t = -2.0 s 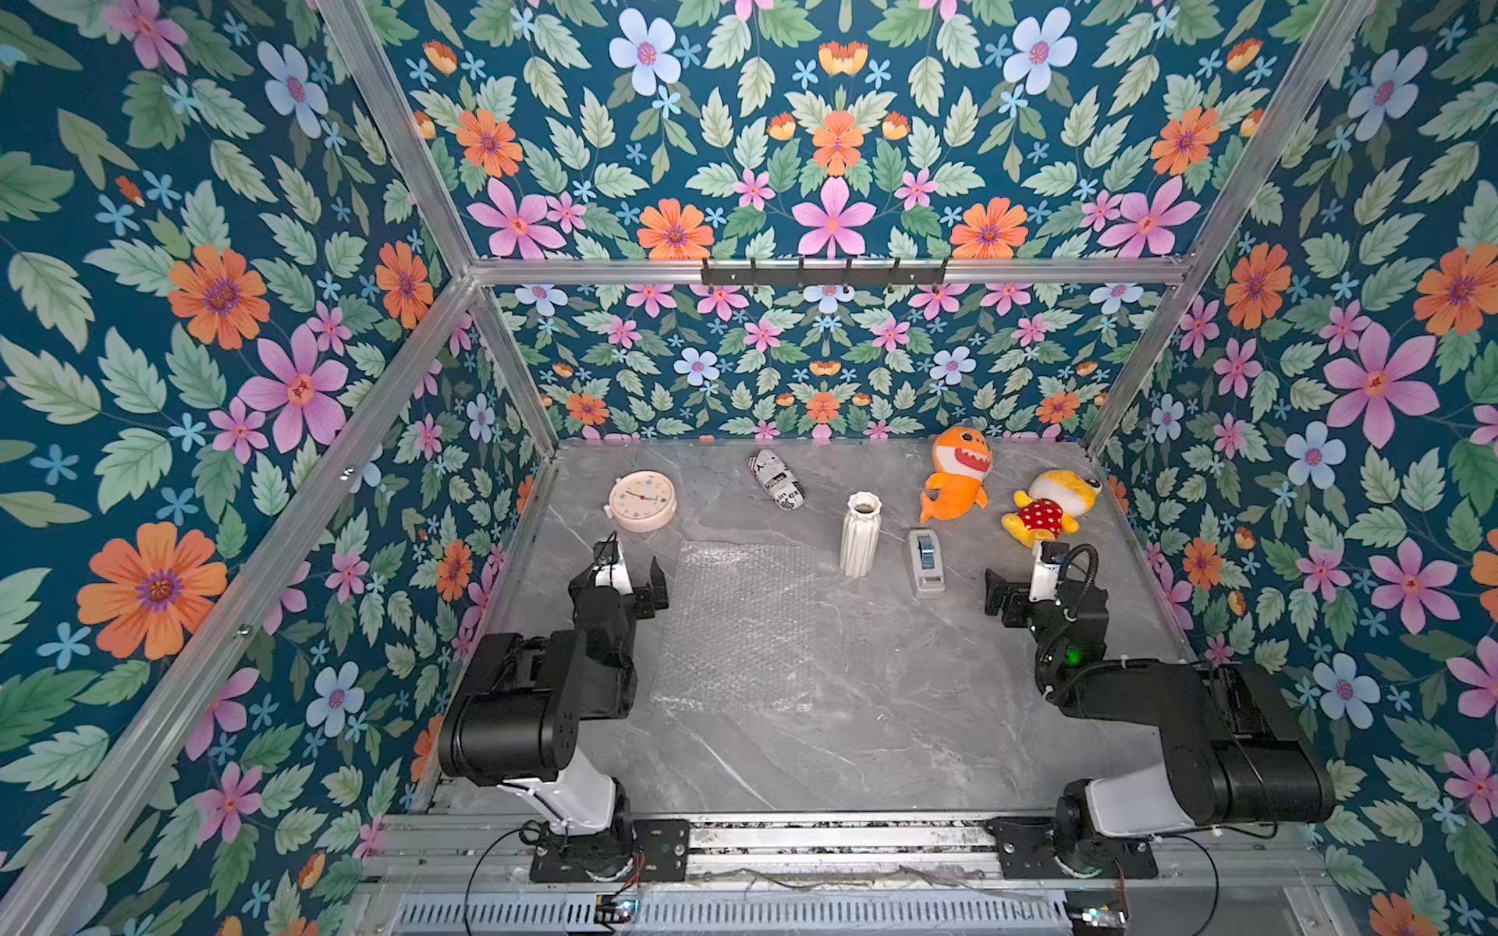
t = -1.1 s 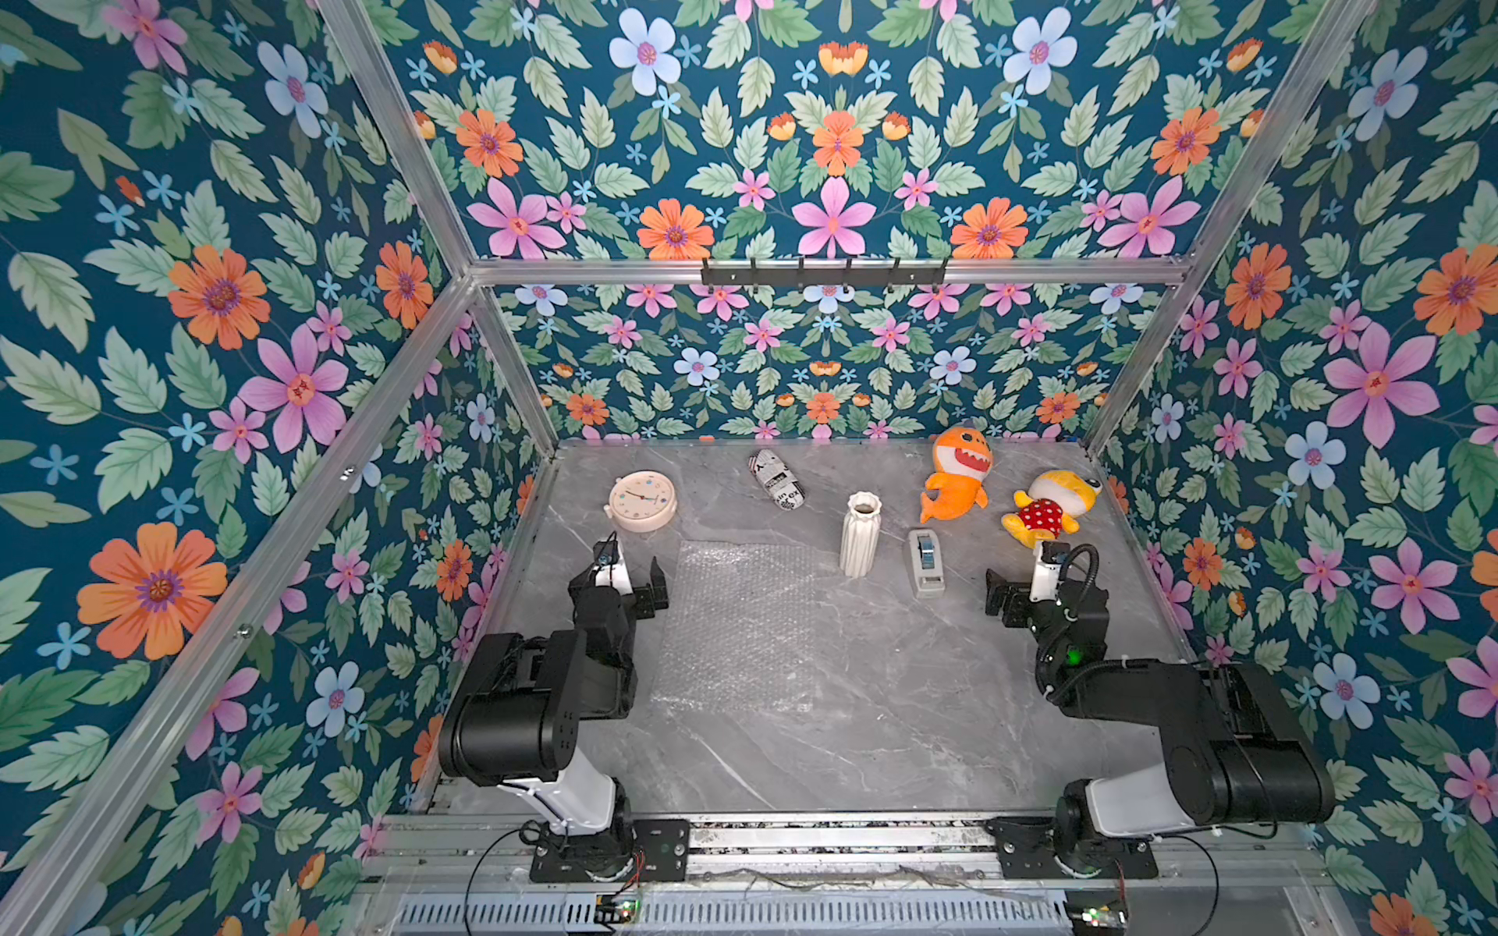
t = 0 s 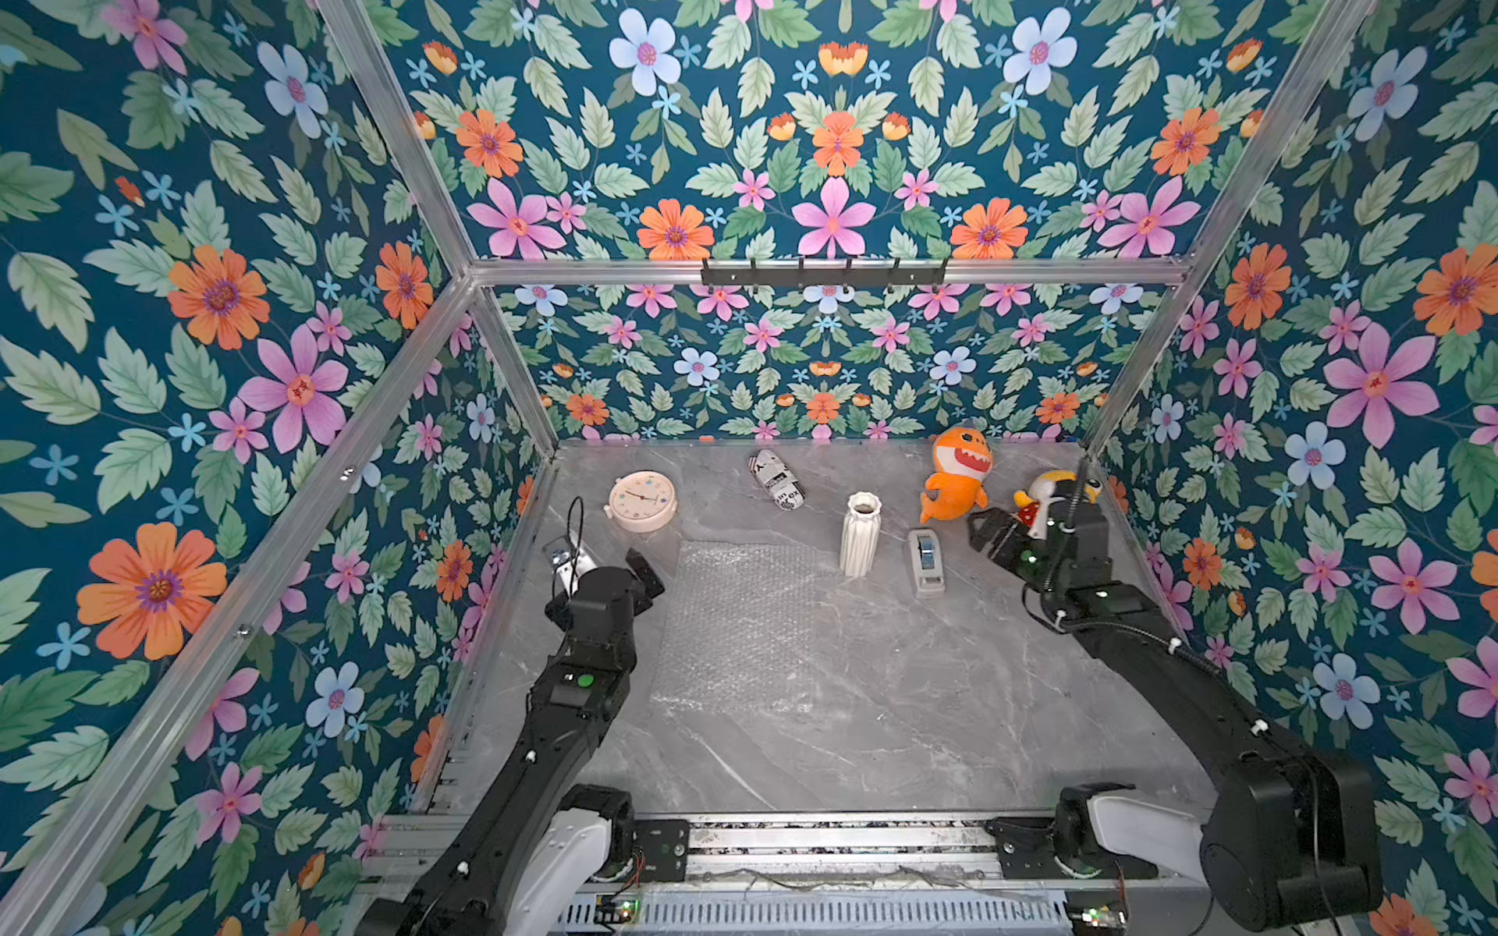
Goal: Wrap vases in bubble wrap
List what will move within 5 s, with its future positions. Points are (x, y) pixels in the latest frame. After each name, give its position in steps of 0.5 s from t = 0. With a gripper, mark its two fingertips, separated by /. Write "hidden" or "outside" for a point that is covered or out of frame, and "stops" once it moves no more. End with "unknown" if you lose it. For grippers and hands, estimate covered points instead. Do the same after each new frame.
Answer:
white ribbed vase: (859, 534) (859, 534) (857, 531) (852, 530) (844, 520) (802, 552) (765, 618) (754, 636) stops
robot's left gripper: (579, 585)/(637, 553) (617, 640)/(660, 605) (621, 639)/(664, 602) (615, 639)/(660, 602) (612, 642)/(659, 605) (612, 636)/(651, 600) (609, 655)/(644, 616) (607, 657)/(642, 619) (600, 662)/(636, 622) (598, 666)/(636, 627) (591, 670)/(627, 628)
robot's right gripper: (971, 518)/(1014, 544) (854, 554)/(894, 543) (841, 543)/(875, 532) (841, 534)/(870, 525) (837, 535)/(864, 524) (789, 557)/(812, 534) (758, 637)/(763, 603) (756, 650)/(761, 616) (749, 642)/(755, 608) (747, 656)/(754, 622) (746, 675)/(754, 642)

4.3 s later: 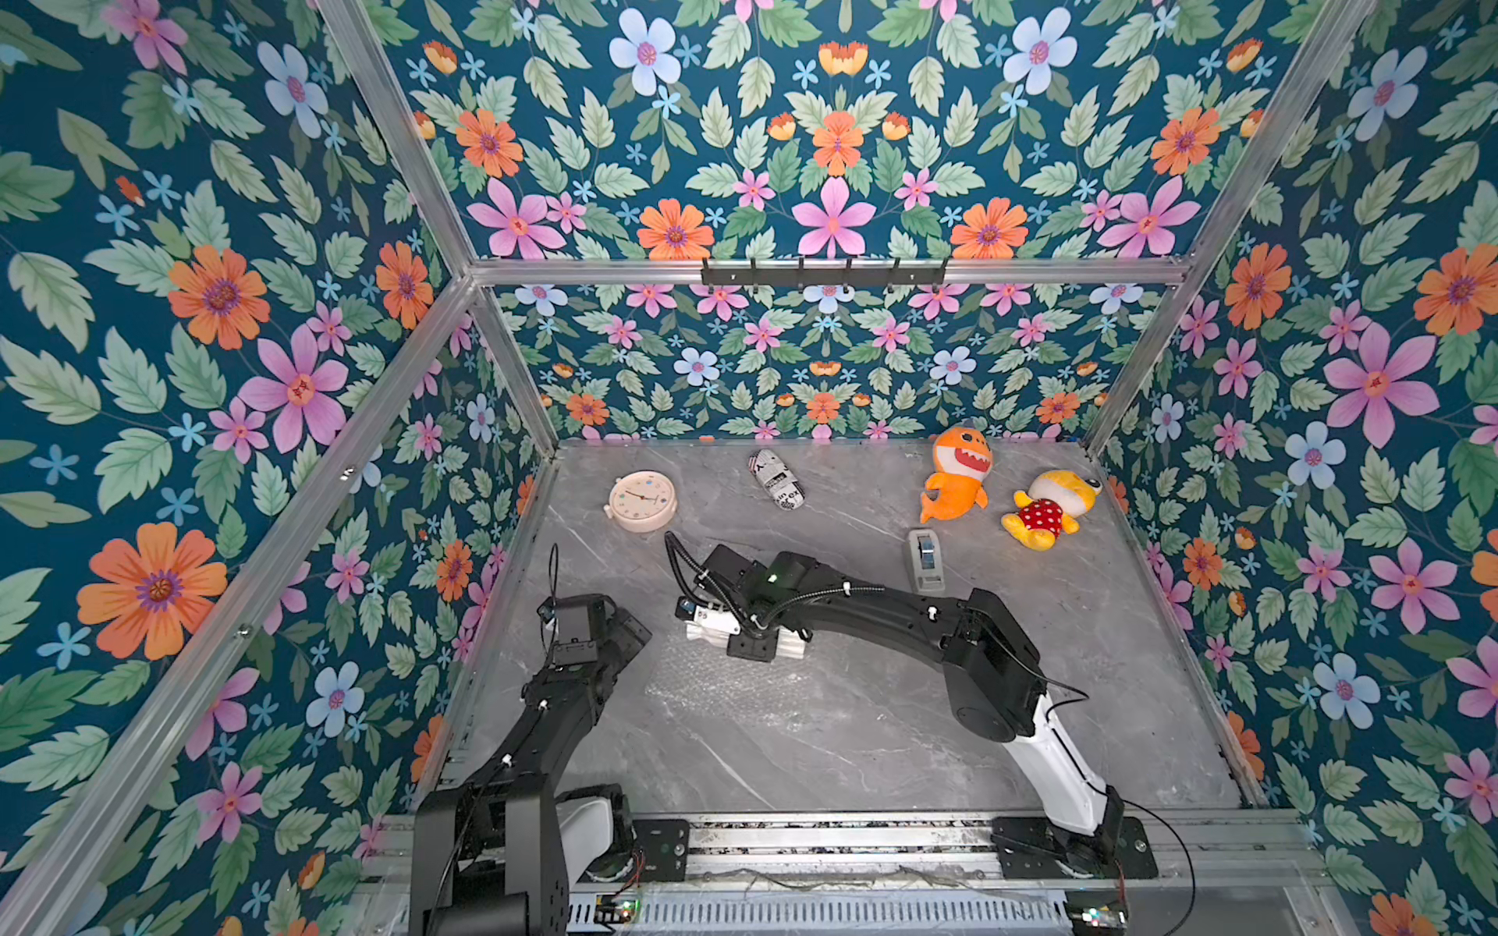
robot's left gripper: (599, 664)/(636, 625) (597, 668)/(634, 629) (590, 670)/(623, 626) (591, 671)/(624, 627) (589, 677)/(622, 634) (583, 676)/(615, 632) (580, 680)/(610, 634) (583, 684)/(612, 641) (586, 683)/(616, 641) (592, 675)/(622, 634) (640, 638)/(684, 604)
robot's right gripper: (747, 648)/(753, 613) (743, 668)/(751, 634) (744, 673)/(754, 640) (739, 664)/(750, 632) (750, 679)/(763, 633) (730, 719)/(742, 675) (733, 696)/(737, 685) (734, 672)/(734, 672) (741, 641)/(743, 638) (754, 611)/(760, 600) (763, 608)/(772, 594)

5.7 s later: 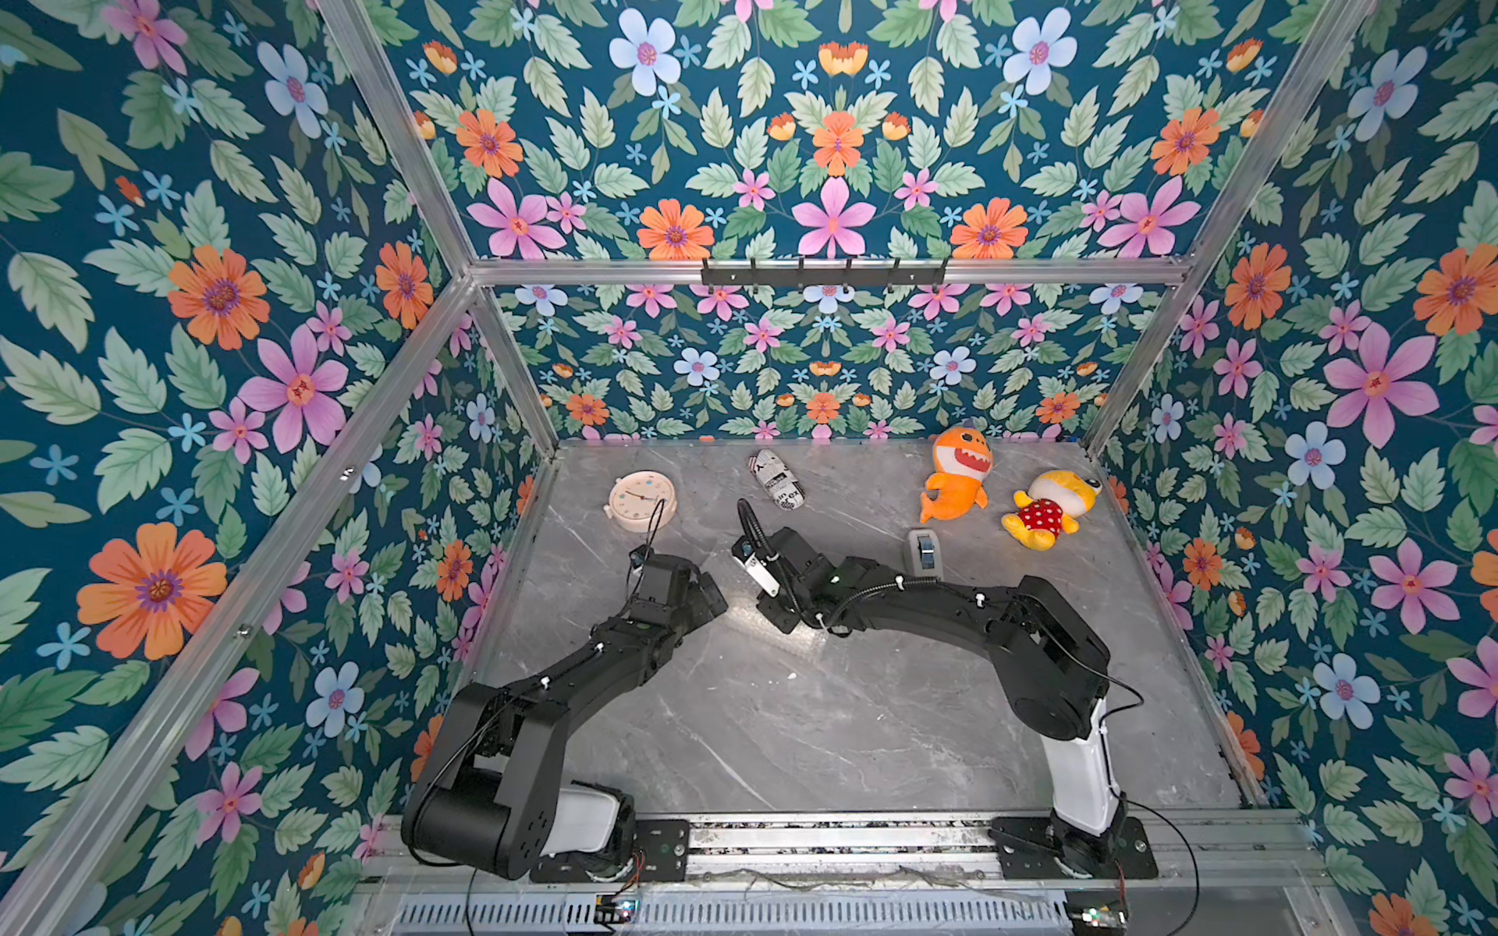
robot's left gripper: (669, 618)/(716, 590) (675, 614)/(723, 587) (678, 614)/(727, 587) (677, 613)/(726, 586) (677, 613)/(726, 587) (661, 613)/(710, 583) (635, 631)/(680, 601) (672, 651)/(707, 623) (703, 634)/(737, 606) (724, 613)/(753, 588) (755, 601)/(770, 578)
robot's right gripper: (767, 602)/(778, 588) (768, 612)/(788, 586) (762, 640)/(788, 601) (749, 649)/(773, 607) (757, 656)/(779, 618) (759, 652)/(780, 623) (758, 650)/(779, 622) (762, 644)/(784, 626) (774, 634)/(791, 634) (781, 616)/(788, 629) (783, 616)/(789, 629)

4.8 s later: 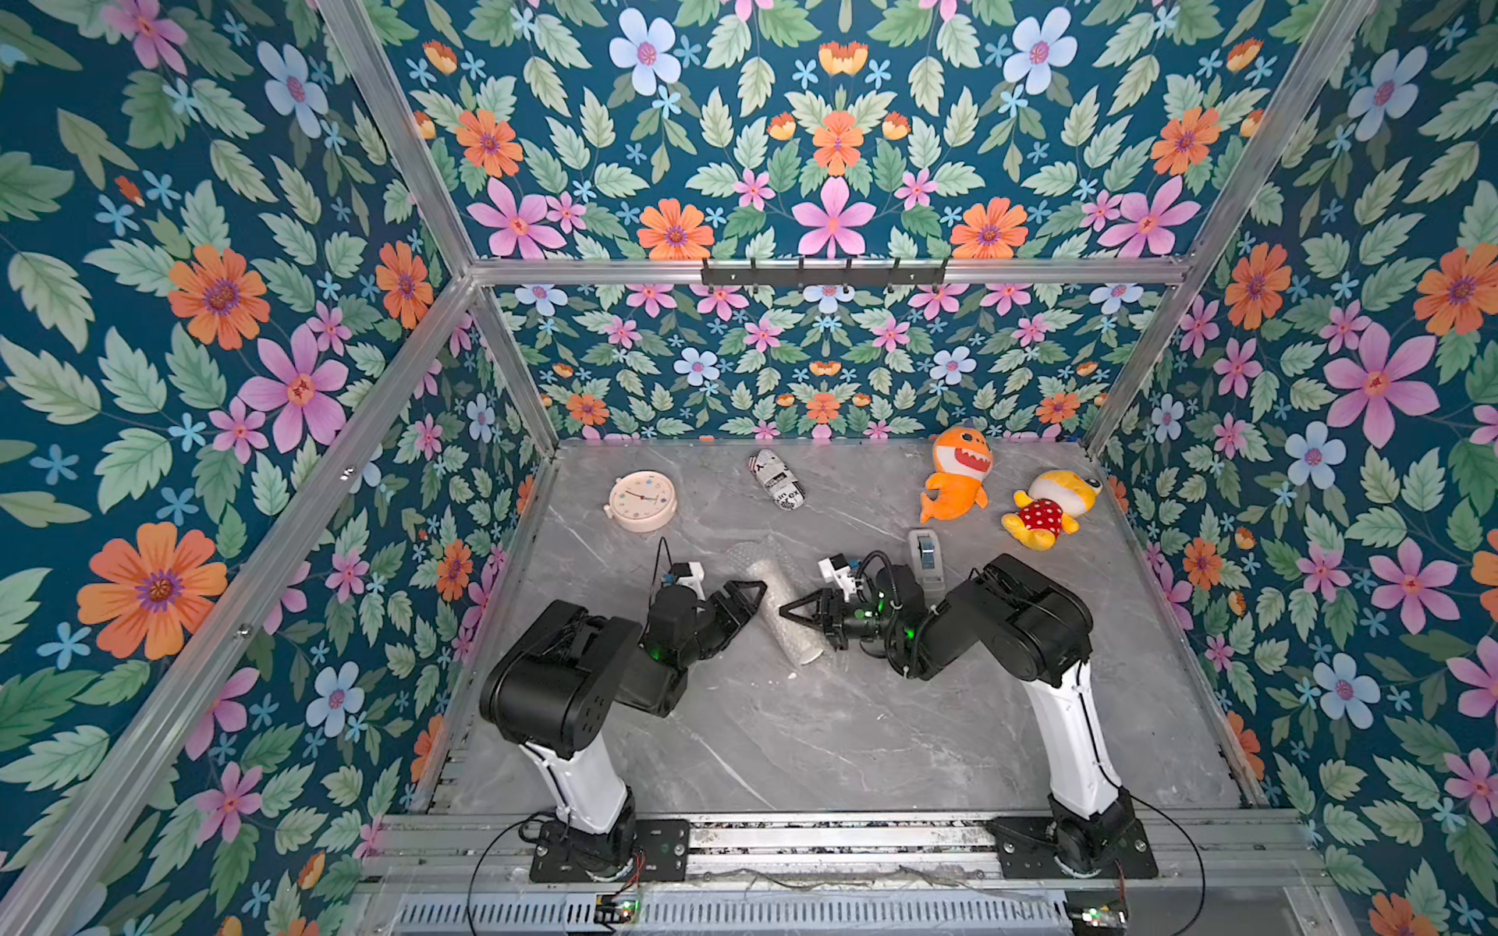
robot's left gripper: (743, 611)/(764, 586) (770, 593)/(782, 569) (772, 587)/(782, 562) (777, 594)/(783, 576) (780, 596)/(786, 579) (779, 604)/(790, 589) stops
robot's right gripper: (782, 615)/(789, 628) (781, 613)/(786, 626) (776, 608)/(780, 620) (775, 609)/(779, 622) (780, 613)/(785, 626) (817, 602)/(830, 609) (804, 603)/(813, 609) (798, 598)/(805, 608) (784, 600)/(793, 608) (779, 610)/(800, 616) (779, 618)/(807, 623)

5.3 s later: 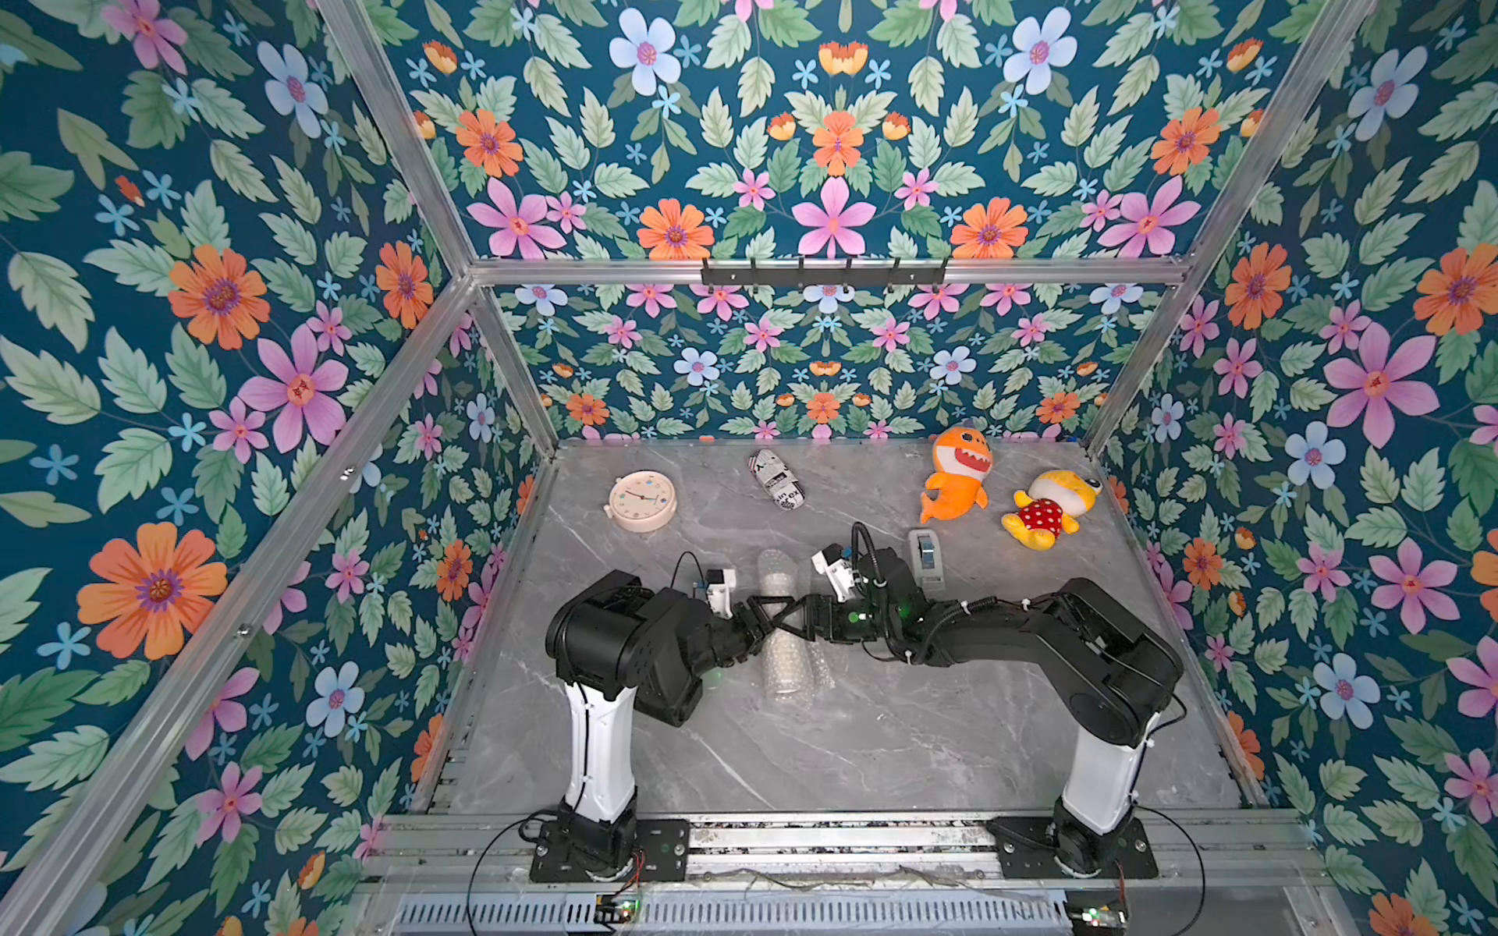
white ribbed vase: (784, 632) (779, 623) (778, 620) (778, 619) (776, 616) (789, 621) (791, 617) (786, 602) (784, 595) (790, 596) (799, 605)
clear bubble wrap sheet: (789, 622) (781, 616) (780, 613) (780, 612) (778, 609) (789, 612) (792, 607) (788, 593) (784, 585) (790, 587) (797, 593)
robot's left gripper: (782, 616)/(791, 601) (775, 603)/(784, 587) (776, 604)/(785, 587) (775, 604)/(784, 587) (774, 598)/(783, 581) (761, 595)/(777, 571) (766, 610)/(785, 587) (771, 591)/(785, 570) (785, 571)/(794, 554) stops

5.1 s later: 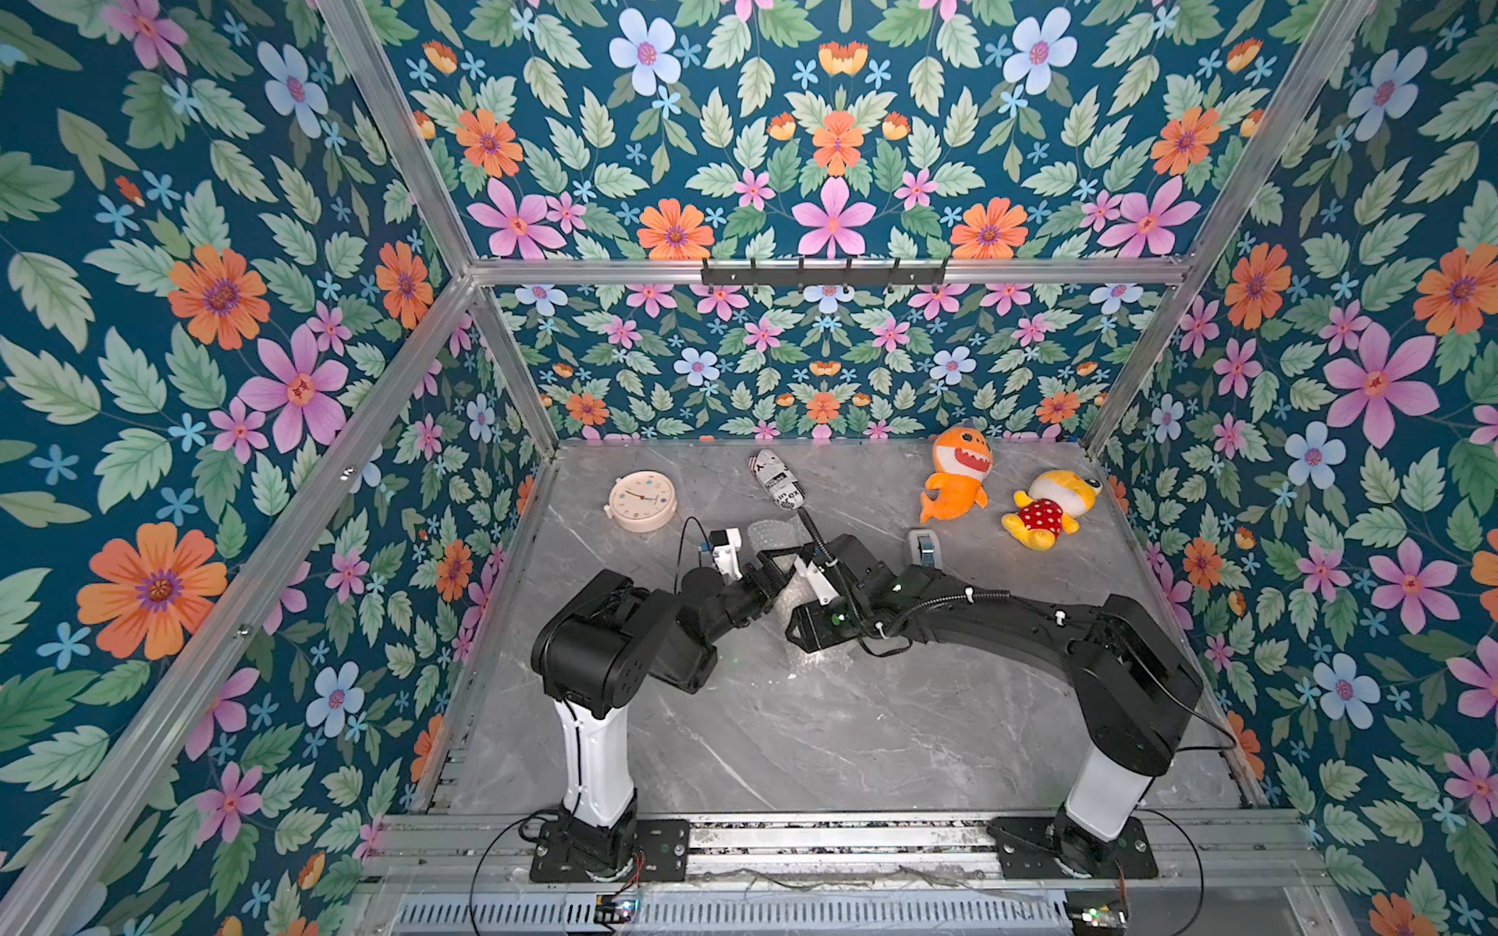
clear bubble wrap sheet: (798, 594) (798, 597) (804, 604) (807, 608) (810, 611) (813, 613) (817, 615) (818, 619) (815, 620) (809, 620) (803, 620)
robot's right gripper: (789, 634)/(818, 624) (789, 637)/(817, 628) (790, 626)/(828, 619) (824, 602)/(842, 607) (831, 597)/(855, 602) (829, 609)/(833, 611) (820, 598)/(821, 598) (821, 607)/(822, 608) (806, 607)/(813, 609) stops

